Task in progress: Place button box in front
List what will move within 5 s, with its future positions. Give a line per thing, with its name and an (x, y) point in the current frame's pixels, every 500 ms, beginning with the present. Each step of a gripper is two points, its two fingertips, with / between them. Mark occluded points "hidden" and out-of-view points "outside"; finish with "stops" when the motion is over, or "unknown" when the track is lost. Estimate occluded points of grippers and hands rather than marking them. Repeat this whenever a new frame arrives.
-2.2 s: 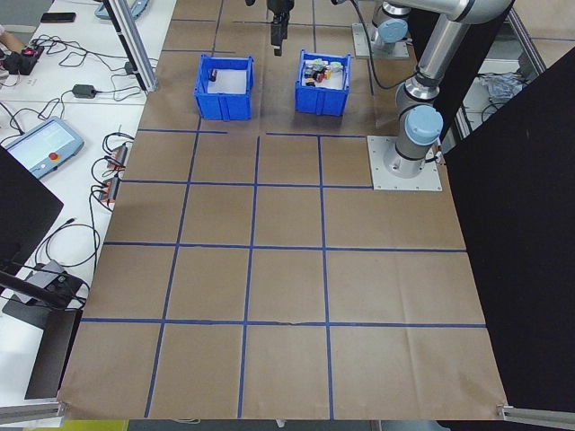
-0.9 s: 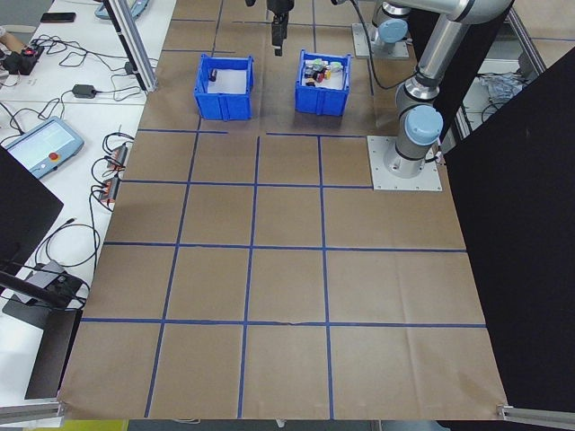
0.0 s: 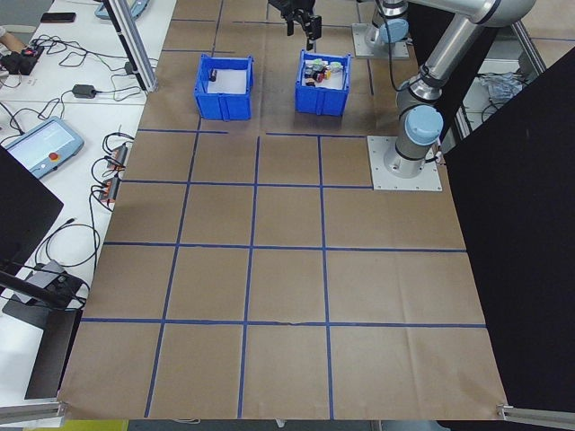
blue bin with colorful buttons: (323, 84) (323, 84) (323, 84) (323, 84) (323, 84) (322, 84) (321, 84) (320, 84) (311, 92) (302, 100) (290, 106)
nearly empty blue bin with white liner: (224, 87) (224, 87) (224, 87) (224, 87) (224, 87) (224, 87) (223, 87) (223, 86) (220, 59) (217, 32) (214, 9)
left gripper: outside (220, 9)/(237, 18) (224, 24)/(244, 31) (232, 51)/(256, 55) (235, 69)/(258, 72) (238, 80)/(258, 82) (242, 80)/(254, 82) (245, 81)/(251, 82) outside outside outside
right gripper: (310, 50)/(290, 36) (345, 56)/(319, 51) (360, 62)/(332, 60) (358, 68)/(332, 66) (358, 72)/(333, 72) (356, 76)/(335, 76) (351, 78)/(338, 78) (346, 79)/(341, 79) (339, 85)/(334, 85) (332, 90)/(326, 90) (321, 93)/(316, 93)

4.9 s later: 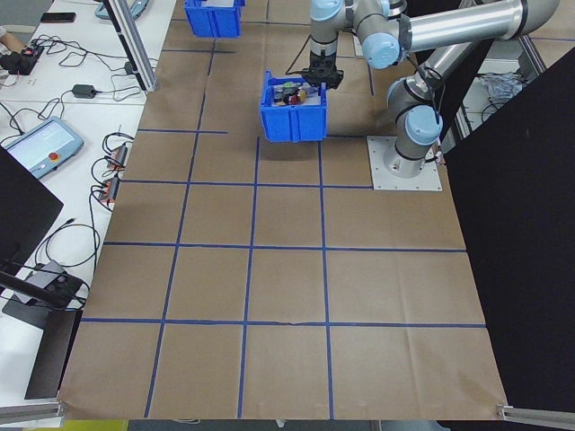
blue bin with colorful buttons: (294, 108) (259, 93) (223, 78) (211, 77) (210, 82) (214, 84) stops
nearly empty blue bin with white liner: (214, 9) hidden hidden hidden (279, 2) hidden hidden (291, 20) (296, 28) (297, 39) (294, 52)
left gripper: outside outside outside outside outside outside outside (310, 9)/(314, 9) (316, 19)/(320, 19) (318, 30)/(322, 30) (316, 41)/(320, 41)
right gripper: (325, 95)/(320, 95) (289, 80)/(284, 80) (252, 65)/(247, 64) (235, 59)/(231, 58) (229, 58)/(224, 57) (234, 57)/(219, 53) (241, 57)/(220, 50) (258, 62)/(250, 47) (271, 66)/(273, 49) (278, 69)/(283, 51) (279, 71)/(285, 54)

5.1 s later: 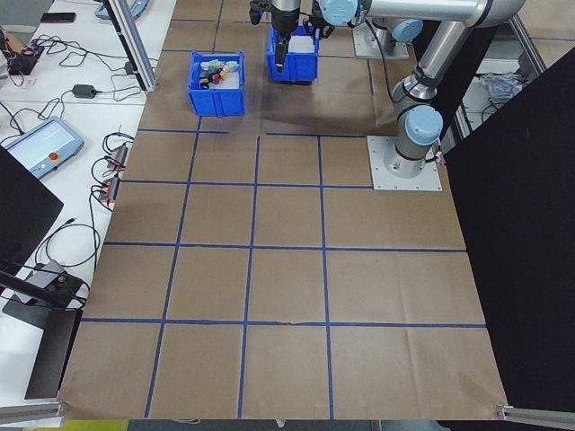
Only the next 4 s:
nearly empty blue bin with white liner: (293, 54) (297, 61) (301, 68) (302, 71) stops
left gripper: (315, 43)/(320, 43) (319, 50)/(323, 50) (322, 56)/(327, 56) (319, 54)/(328, 55) (312, 48)/(327, 51) (305, 42)/(327, 46) outside outside outside

